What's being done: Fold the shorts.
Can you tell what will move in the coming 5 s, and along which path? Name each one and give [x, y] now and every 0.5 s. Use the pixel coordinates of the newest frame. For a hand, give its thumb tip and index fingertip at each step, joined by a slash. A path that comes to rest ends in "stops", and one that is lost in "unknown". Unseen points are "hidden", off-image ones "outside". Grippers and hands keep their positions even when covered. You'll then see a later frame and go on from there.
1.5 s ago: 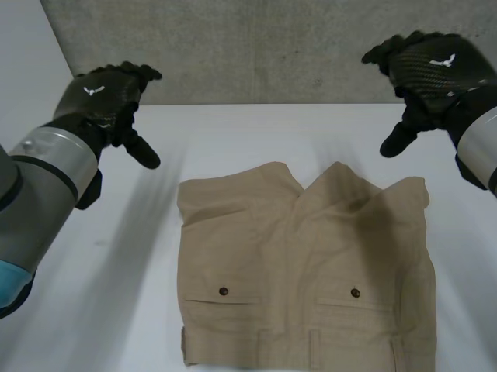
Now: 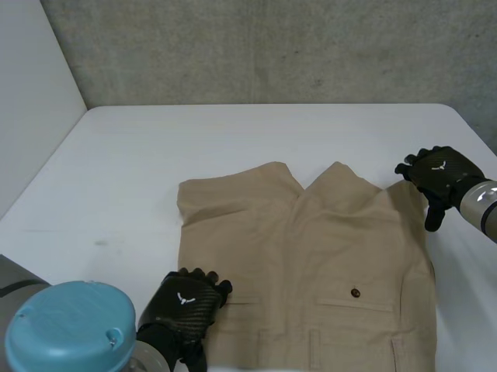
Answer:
khaki shorts: [306, 273] [298, 263] [266, 234] [238, 214] [241, 217] [113, 128] [214, 186] [224, 232] [224, 232] [225, 224] [260, 210]
left robot hand: [200, 370]/[228, 286] [181, 318]/[195, 243] [154, 179]/[156, 120] [170, 88]/[183, 45] [198, 85]/[216, 43] outside [329, 159]/[351, 108] [223, 126]/[242, 40] [169, 152]/[177, 72] [136, 168]/[136, 90] [155, 188]/[164, 114]
right robot hand: [431, 227]/[398, 170] [431, 231]/[397, 174] [413, 212]/[384, 151] [360, 174]/[342, 123] [295, 151]/[284, 139] [359, 161]/[344, 91] [373, 174]/[361, 108] [382, 189]/[363, 123] [280, 276]/[250, 215] [246, 294]/[224, 251] [353, 235]/[341, 218]

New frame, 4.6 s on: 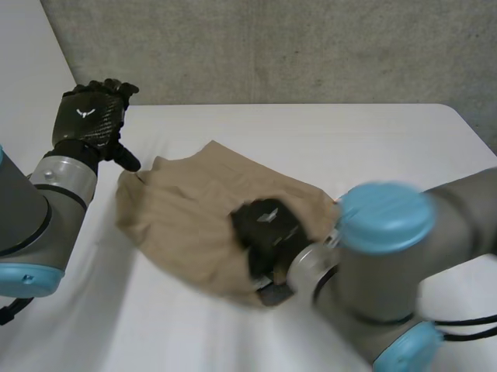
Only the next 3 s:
khaki shorts: [225, 219] [263, 211] [270, 212] [264, 215] [252, 219] [250, 219] [241, 50]
left robot hand: [136, 167]/[136, 90] [166, 197]/[177, 125] [197, 199]/[210, 159] [191, 202]/[202, 178] [171, 222]/[184, 197] [166, 223]/[179, 199] outside
right robot hand: [259, 277]/[245, 242] [356, 239]/[344, 223] [360, 249]/[347, 233] [361, 247]/[348, 215] [363, 242]/[350, 184] [308, 259]/[301, 226] outside

